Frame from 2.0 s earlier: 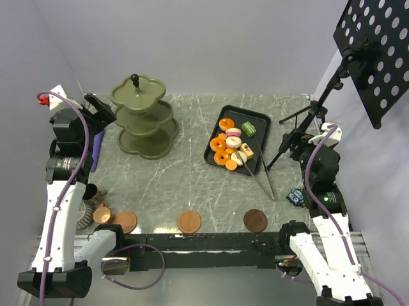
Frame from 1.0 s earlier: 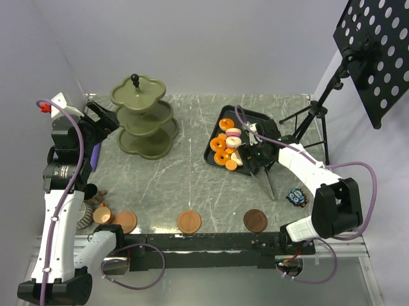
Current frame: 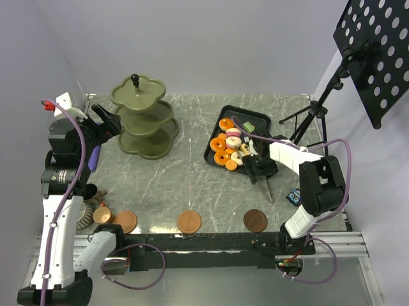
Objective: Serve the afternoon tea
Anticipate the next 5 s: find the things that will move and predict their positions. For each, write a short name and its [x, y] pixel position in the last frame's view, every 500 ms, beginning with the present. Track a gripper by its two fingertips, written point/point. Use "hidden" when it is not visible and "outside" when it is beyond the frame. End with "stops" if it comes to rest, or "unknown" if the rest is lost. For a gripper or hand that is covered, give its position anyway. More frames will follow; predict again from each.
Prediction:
metal tongs: [259, 172] [259, 165] [255, 155] [255, 143] [249, 136] [246, 139] [243, 137] [243, 127] [234, 126] [205, 144] [187, 146]
pink iced donut: [233, 133] [233, 133] [233, 133] [233, 133] [233, 133] [232, 133] [231, 132] [228, 117] [216, 113] [186, 133] [172, 135]
robot's left gripper: [95, 126]/[118, 116] [96, 127]/[119, 117] [100, 127]/[121, 117] [102, 126]/[123, 115] [101, 125]/[123, 114] [101, 125]/[122, 114] [102, 124]/[122, 113] [100, 125]/[120, 112] [98, 113]/[117, 99] [103, 117]/[121, 102] [105, 124]/[125, 112]
robot's right gripper: [253, 183]/[267, 178] [256, 174]/[265, 172] [253, 162]/[262, 160] [252, 150]/[261, 149] [245, 144]/[257, 142] [243, 144]/[255, 142] [241, 144]/[252, 142] [244, 141]/[252, 139] [232, 133]/[241, 130] [202, 159]/[208, 153] [189, 153]/[195, 147]

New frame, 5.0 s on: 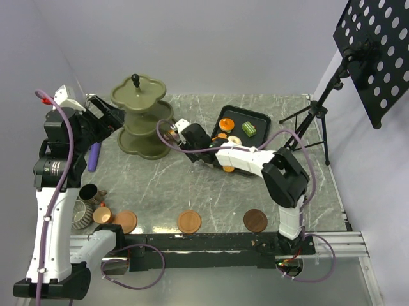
metal tongs: [188, 147] [177, 139] [179, 141] [185, 144] [211, 149] [237, 149] [243, 149] [244, 149] [245, 147] [243, 143] [215, 147]
pink iced donut: [172, 135] hidden hidden [164, 129] stops
white donut: [234, 143] [234, 143] [234, 143] [234, 143] hidden [234, 143] [234, 143] [234, 141] [234, 140] [232, 133] [197, 134]
robot's right gripper: [190, 154]/[196, 148] [178, 144]/[184, 139] [178, 149]/[187, 140] [182, 146]/[191, 137] [208, 160]/[219, 152] [237, 157]/[250, 154] [241, 156]/[254, 153] [242, 158]/[255, 155] [242, 155]/[255, 151] [243, 152]/[252, 149] [215, 157]/[222, 151]

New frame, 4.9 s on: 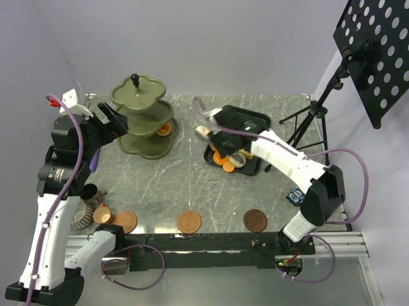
metal tongs: [220, 147] [184, 152] [171, 144] [171, 144] [183, 150] [216, 140] [238, 133] [235, 134] [233, 130] [210, 142] [182, 152]
white donut: [203, 133] [165, 141] hidden [155, 142] [155, 142] [155, 142] [155, 142] [155, 142] [155, 142] [155, 142] hidden
orange glazed donut: hidden [226, 124] [226, 124] [226, 124] [226, 124] [226, 124] [226, 124] hidden [223, 115] [196, 129] [163, 141]
robot's right gripper: [221, 153]/[229, 148] [187, 159]/[193, 152] [177, 153]/[182, 144] [176, 154]/[183, 143] [187, 157]/[194, 147] [225, 143]/[237, 137] [234, 142]/[246, 138] [231, 142]/[243, 138] [235, 140]/[243, 136] [209, 147]/[216, 141] [182, 158]/[187, 151]

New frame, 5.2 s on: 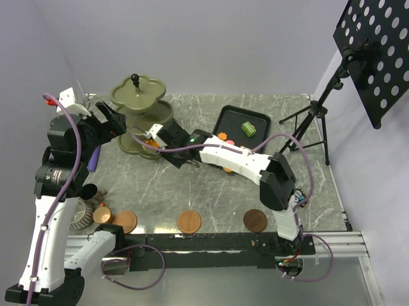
metal tongs: [174, 154] [162, 150] [158, 147] [157, 147] [176, 156] [222, 154] [230, 155] [227, 154] [223, 149] [210, 136] [187, 131]
orange glazed donut: [153, 144] [141, 141] [138, 139] stops
orange glazed donut: hidden [218, 144] [218, 144] [218, 144] [218, 144] hidden [218, 144] [217, 143] [212, 136] [195, 120] [173, 119]
robot's right gripper: [176, 161]/[181, 154] [166, 157]/[170, 150] [160, 157]/[165, 147] [159, 156]/[165, 147] [179, 164]/[185, 154] [224, 163]/[233, 156] [229, 163]/[239, 157] [227, 162]/[237, 155] [229, 155]/[237, 149] [208, 143]/[215, 137] [186, 138]/[192, 133]

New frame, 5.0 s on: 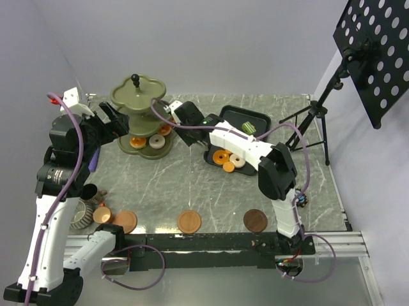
metal tongs: [189, 131] [172, 128] [175, 131] [189, 141] [217, 154] [230, 166] [228, 167] [226, 166] [224, 166] [202, 160] [181, 154]
orange glazed donut: [221, 157] [221, 157] [221, 157] [221, 157] hidden hidden hidden hidden hidden hidden [162, 143]
robot's right gripper: [188, 139]/[194, 133] [173, 139]/[179, 132] [172, 142]/[181, 132] [188, 147]/[197, 137] [218, 163]/[230, 155] [231, 176]/[244, 168] [229, 176]/[241, 168] [230, 174]/[240, 166] [230, 173]/[238, 167] [221, 158]/[229, 151] [184, 160]/[190, 153]

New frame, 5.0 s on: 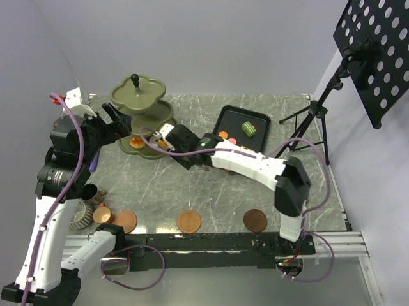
metal tongs: [183, 155] [161, 143] [156, 143] [161, 145] [192, 154] [227, 161] [247, 161] [243, 158] [240, 156] [221, 154] [186, 154]
orange glazed donut: [164, 143] [140, 134] [136, 134] [139, 135] [143, 136] stops
cream donut: hidden hidden hidden hidden hidden hidden [237, 160] hidden hidden hidden [169, 142]
robot's right gripper: [186, 161]/[192, 153] [165, 150]/[170, 142] [164, 153]/[170, 142] [165, 154]/[172, 142] [179, 158]/[187, 146] [231, 168]/[243, 162] [245, 174]/[259, 171] [239, 174]/[253, 171] [240, 172]/[249, 170] [221, 160]/[229, 156] [187, 157]/[192, 152]

